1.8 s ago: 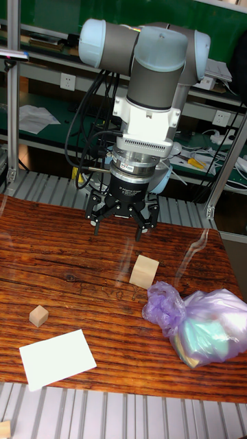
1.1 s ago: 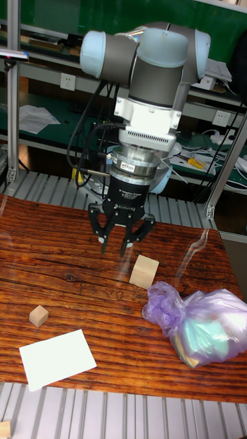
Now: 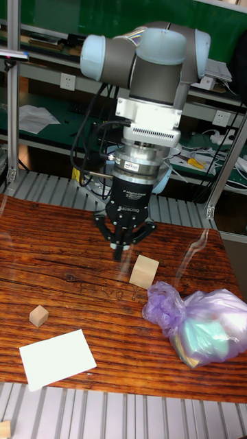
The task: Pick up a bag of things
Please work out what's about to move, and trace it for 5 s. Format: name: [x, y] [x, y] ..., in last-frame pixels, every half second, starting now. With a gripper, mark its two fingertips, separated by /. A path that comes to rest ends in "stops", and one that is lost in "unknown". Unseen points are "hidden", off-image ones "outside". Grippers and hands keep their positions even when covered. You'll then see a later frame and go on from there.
black two-finger gripper: [115, 260]/[119, 260] [140, 251]/[143, 251] [151, 247]/[154, 247] [158, 244]/[162, 244] [166, 243]/[170, 243] [173, 255]/[177, 255] [176, 260]/[179, 260] [176, 262]/[180, 262] [177, 258]/[181, 258] [181, 252]/[184, 251] [181, 248]/[184, 247]

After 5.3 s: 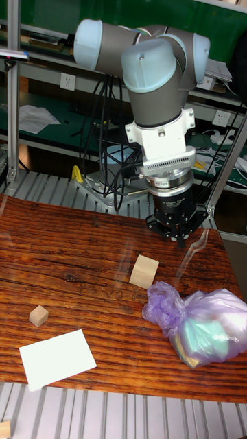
black two-finger gripper: [180, 247]/[183, 246] [175, 253]/[178, 253] [171, 258]/[174, 258] [171, 258]/[175, 258] [173, 255]/[177, 255] [176, 252]/[179, 251] [175, 253]/[179, 252] [172, 261]/[177, 261] [168, 283]/[186, 280] [164, 304]/[195, 299] [163, 307]/[193, 300]

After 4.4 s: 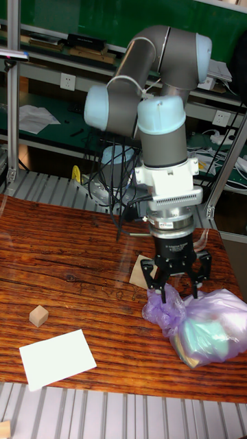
purple plastic bag of items: [201, 323] [201, 323] [201, 323] [202, 323] [202, 324] [202, 324] [202, 324] [197, 319] [189, 311] [180, 301] [173, 292]
black two-finger gripper: [164, 303]/[196, 298] [163, 306]/[193, 300] [162, 310]/[191, 302] [162, 313]/[190, 304] [167, 315]/[191, 307] [168, 314]/[183, 309] [169, 313]/[174, 311] [166, 304]/[169, 303] [161, 289]/[164, 288] [165, 267]/[169, 266] [165, 254]/[168, 254]

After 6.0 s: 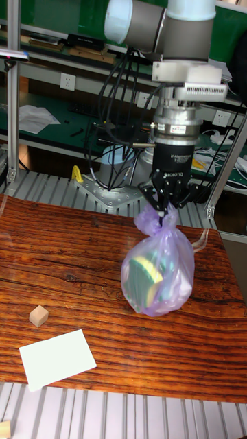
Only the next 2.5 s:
purple plastic bag of items: [158, 266] [153, 258] [146, 248] [143, 243] [143, 240] [144, 238]
black two-finger gripper: [161, 226]/[164, 226] [156, 216]/[159, 216] [149, 202]/[153, 203] [146, 197]/[150, 197] [144, 196]/[147, 196] [142, 195]/[146, 196]

